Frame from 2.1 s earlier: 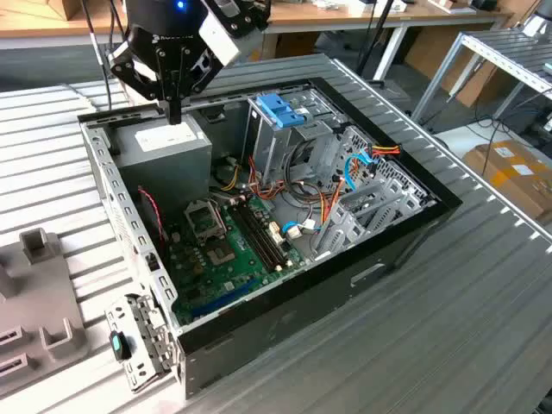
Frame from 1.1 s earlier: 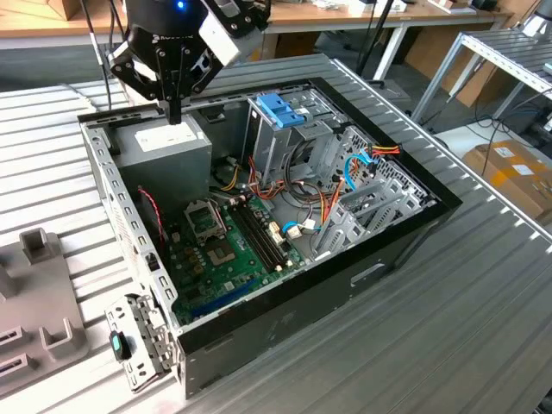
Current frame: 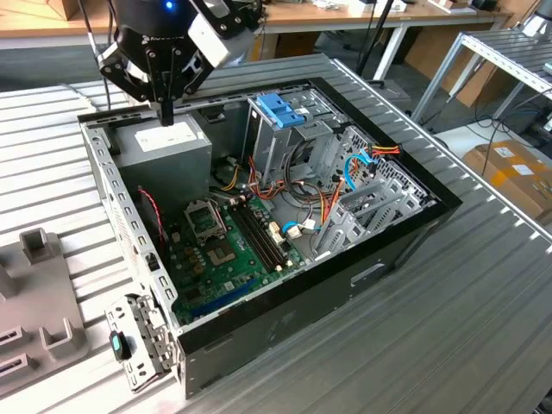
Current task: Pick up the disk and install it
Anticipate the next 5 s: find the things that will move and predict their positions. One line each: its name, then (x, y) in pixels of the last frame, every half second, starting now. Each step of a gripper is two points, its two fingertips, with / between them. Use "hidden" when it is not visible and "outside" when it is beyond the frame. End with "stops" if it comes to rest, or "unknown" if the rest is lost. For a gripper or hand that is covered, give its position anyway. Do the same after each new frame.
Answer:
gripper: (168, 124)/(167, 124) (167, 124)/(167, 124) (167, 124)/(167, 124) (165, 125)/(164, 125) (162, 125)/(161, 125) (162, 125)/(161, 125) (158, 126)/(158, 126) (151, 128)/(150, 128) (143, 129)/(142, 129) (135, 131)/(134, 131) (127, 133)/(126, 133)

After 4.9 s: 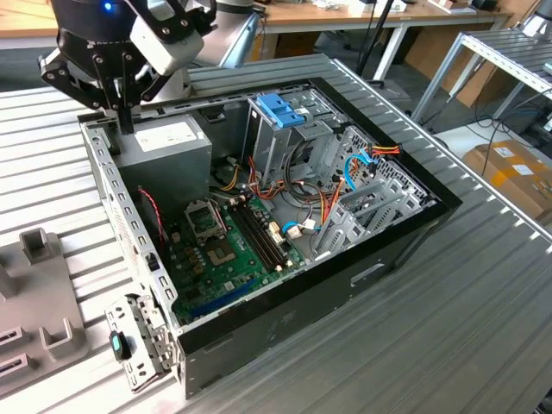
gripper: (128, 132)/(127, 133) (124, 133)/(123, 133) (121, 134)/(120, 134) (121, 134)/(120, 134) (116, 135)/(115, 135) (107, 137)/(106, 137) (95, 139)/(95, 139) (86, 141)/(86, 141) (78, 143)/(77, 143) stops

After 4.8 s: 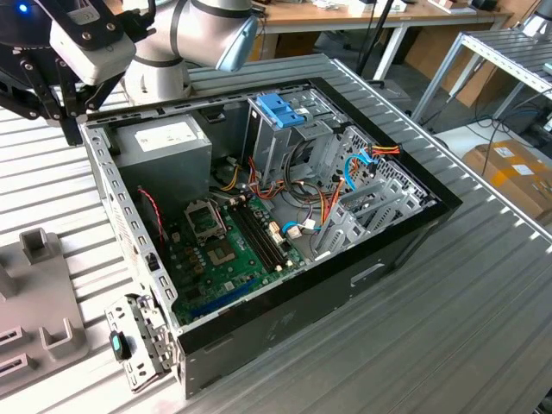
gripper: (77, 143)/(76, 143) (73, 144)/(73, 144) (71, 144)/(70, 144) (69, 145)/(68, 145) (66, 145)/(65, 145) (60, 147)/(59, 147) (52, 148)/(51, 148) (42, 151)/(41, 151) (28, 153)/(27, 154) (16, 156)/(15, 156) (2, 159)/(1, 159)

